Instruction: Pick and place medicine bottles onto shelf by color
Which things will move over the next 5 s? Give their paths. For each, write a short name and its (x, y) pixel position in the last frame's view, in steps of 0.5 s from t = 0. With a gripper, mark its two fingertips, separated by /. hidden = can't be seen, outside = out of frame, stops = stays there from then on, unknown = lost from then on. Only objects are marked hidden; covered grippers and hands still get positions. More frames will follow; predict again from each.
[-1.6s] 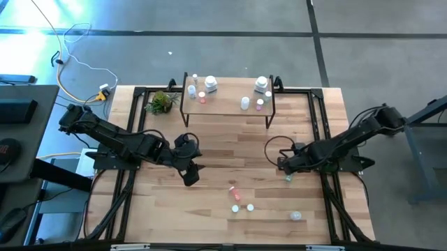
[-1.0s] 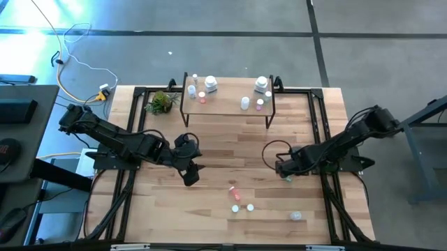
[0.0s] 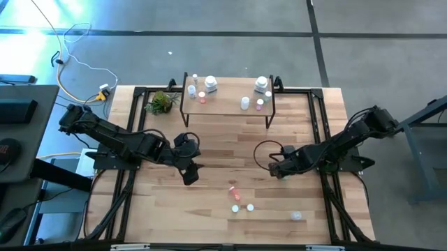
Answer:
small green bottle with white cap: (284, 175) (269, 161) (254, 146) (240, 137) (233, 134) stops
robot's left gripper: (201, 155)/(204, 165) (203, 150)/(206, 161) (210, 146)/(212, 156) (222, 143)/(224, 153) (228, 135)/(228, 146) (233, 136)/(234, 147) (234, 130)/(234, 139) (234, 132)/(234, 138) stops
robot's right gripper: (280, 170)/(284, 170) (265, 161)/(268, 160) (251, 146)/(254, 144) (236, 138)/(238, 134) (229, 137)/(230, 133) (228, 135)/(229, 131) (228, 134)/(228, 129) (227, 131)/(228, 127) (228, 131)/(228, 127) (230, 139)/(232, 130) (237, 134)/(239, 122)

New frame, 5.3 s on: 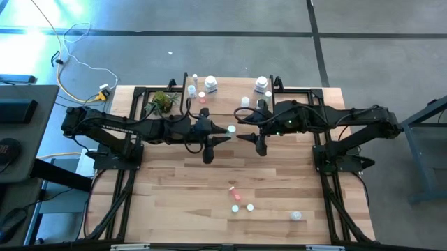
small green bottle with white cap: (231, 131) (237, 135) (240, 135) (240, 134) (240, 134) (240, 134) (240, 131) (241, 116) (244, 89) (251, 63) (251, 56)
robot's left gripper: (230, 132)/(231, 137) (238, 137)/(239, 142) (240, 136)/(240, 140) (240, 135)/(240, 140) (240, 135)/(240, 140) (240, 135)/(240, 141) (238, 128)/(240, 139) (230, 115)/(234, 126) (222, 98)/(227, 108) (216, 85)/(220, 95) (209, 73)/(214, 83)
robot's right gripper: (237, 136)/(238, 123) (237, 138)/(238, 126) (238, 138)/(239, 127) (238, 135)/(239, 130) (238, 136)/(239, 130) (239, 136)/(239, 130) (239, 134)/(240, 128) (239, 120)/(240, 114) (241, 89)/(243, 84) (250, 61)/(254, 58) (250, 55)/(254, 51)

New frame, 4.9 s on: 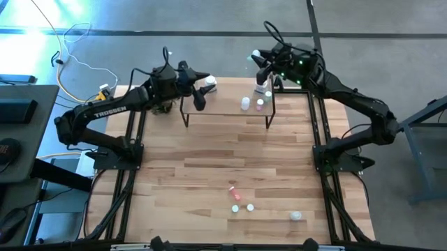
small green bottle with white cap: (254, 55) (242, 61) (239, 73) (239, 79) (240, 81) (240, 82) hidden hidden hidden hidden (241, 85)
robot's left gripper: (210, 75)/(215, 84) (207, 71)/(213, 80) (207, 73)/(212, 82) (208, 74)/(213, 84) (208, 74)/(213, 84) (208, 74)/(213, 84) (208, 74)/(213, 84) (208, 74)/(213, 84) (208, 74)/(213, 84) (208, 74)/(213, 84) (213, 86)/(217, 96)
robot's right gripper: (252, 55)/(256, 52) (240, 60)/(244, 57) (235, 71)/(239, 69) (236, 81)/(239, 78) (237, 84)/(240, 81) (237, 85)/(241, 82) (238, 87)/(242, 83) (238, 86)/(242, 82) (238, 85)/(242, 81) (238, 81)/(242, 77) (241, 85)/(246, 80)

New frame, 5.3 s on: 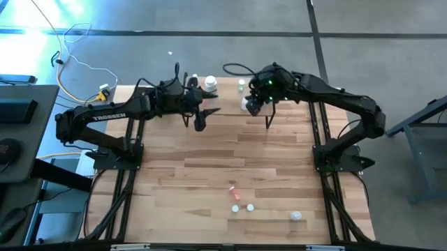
robot's left gripper: (218, 97)/(220, 108) (221, 125)/(222, 136) (215, 142)/(216, 154) (212, 149)/(212, 161) (211, 149)/(212, 162) stops
robot's right gripper: (245, 98)/(249, 93) (251, 133)/(254, 127) (266, 170)/(269, 163) (284, 203)/(288, 191) (299, 219)/(302, 208) (312, 212)/(316, 201) (302, 219)/(304, 208) (298, 220)/(299, 209) (295, 220)/(296, 210) (295, 220)/(297, 213) (291, 222)/(293, 216)

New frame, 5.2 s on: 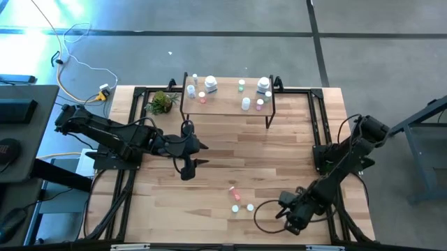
medium white bottle with pale blue label: (288, 211) (272, 199) (258, 183) (246, 152) (240, 115) (237, 77) (235, 83) (232, 94) (231, 100) stops
robot's left gripper: (209, 149)/(209, 161) (208, 143)/(210, 154) (208, 139)/(211, 149) (213, 135)/(215, 146) (213, 120)/(216, 131) (212, 104)/(216, 114) (210, 95)/(214, 105) (211, 94)/(215, 104) (220, 103)/(222, 113) (224, 103)/(227, 113) (226, 105)/(228, 114)
robot's right gripper: (288, 219)/(290, 213) (273, 203)/(275, 198) (260, 184)/(262, 179) (246, 156)/(248, 150) (241, 117)/(243, 112) (237, 80)/(240, 75) (237, 85)/(240, 80) (230, 101)/(232, 96) (231, 104)/(233, 99) stops

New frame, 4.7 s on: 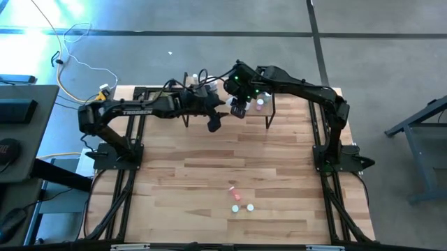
robot's left gripper: (226, 104)/(228, 114) (226, 105)/(229, 114) (226, 105)/(229, 115) (225, 101)/(227, 111) (222, 97)/(225, 107) (219, 93)/(222, 104) (219, 94)/(222, 105) (218, 95)/(222, 105) (217, 104)/(219, 114) (218, 113)/(219, 123) (220, 118)/(220, 129)
robot's right gripper: (231, 105)/(233, 100) (230, 106)/(233, 102) (227, 103)/(230, 99) (230, 97)/(234, 92) (234, 91)/(238, 87) (232, 97)/(235, 93) (233, 99)/(237, 95) (232, 100)/(237, 94) (229, 96)/(235, 89) (231, 86)/(237, 79) (236, 84)/(242, 76)

